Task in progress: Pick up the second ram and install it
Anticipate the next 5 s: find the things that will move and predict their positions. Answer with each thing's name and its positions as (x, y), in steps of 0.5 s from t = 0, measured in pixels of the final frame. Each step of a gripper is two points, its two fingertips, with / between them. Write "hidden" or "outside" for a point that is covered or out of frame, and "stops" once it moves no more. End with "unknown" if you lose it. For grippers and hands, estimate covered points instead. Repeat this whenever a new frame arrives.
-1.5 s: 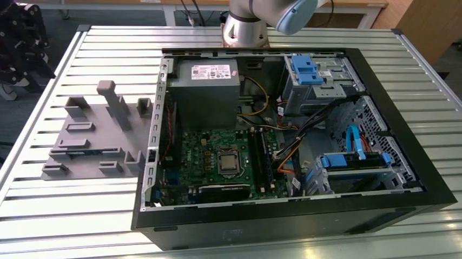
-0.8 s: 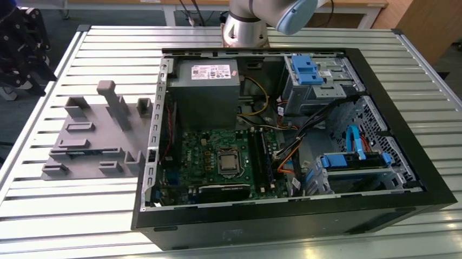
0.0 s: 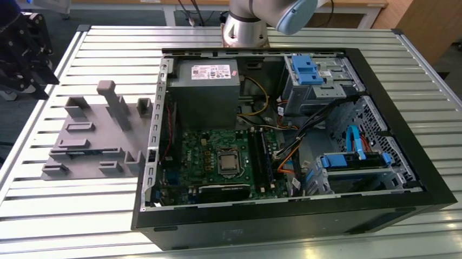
gripper: (55, 86)/(45, 101) (55, 88)/(47, 102) (56, 90)/(48, 104) (58, 91)/(50, 106) (58, 93)/(51, 108) (59, 95)/(52, 109) (60, 95)/(53, 110) (61, 97)/(54, 111) stops

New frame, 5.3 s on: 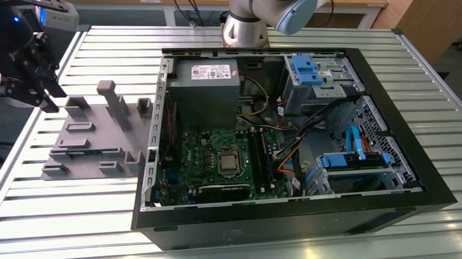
gripper: (62, 99)/(55, 113) (62, 100)/(56, 114) (64, 103)/(58, 117) (66, 105)/(59, 119) (65, 106)/(59, 120) (64, 107)/(58, 121) (65, 109)/(59, 123) (66, 110)/(60, 124) stops

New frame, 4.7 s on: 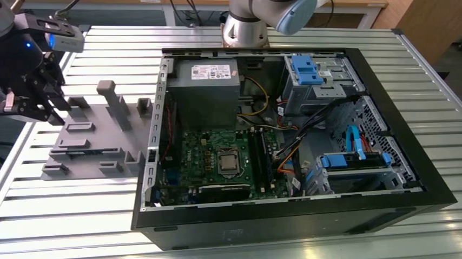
gripper: (67, 112)/(61, 126) (68, 114)/(62, 127) (68, 116)/(63, 129) (69, 117)/(63, 131) (70, 118)/(64, 132) (71, 120)/(65, 134) (72, 123)/(66, 137) (73, 126)/(68, 140) (75, 128)/(70, 142) stops

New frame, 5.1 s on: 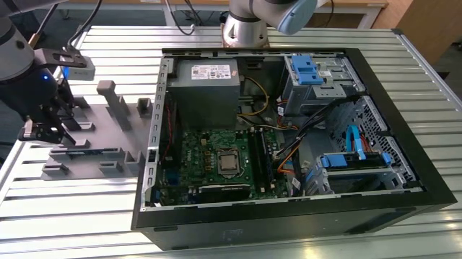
gripper: (77, 131)/(72, 145) (78, 132)/(73, 146) (79, 133)/(74, 147) (80, 135)/(75, 148) (80, 136)/(76, 149) (81, 137)/(77, 150) (82, 138)/(77, 152) (83, 140)/(78, 153) (84, 141)/(79, 154) stops

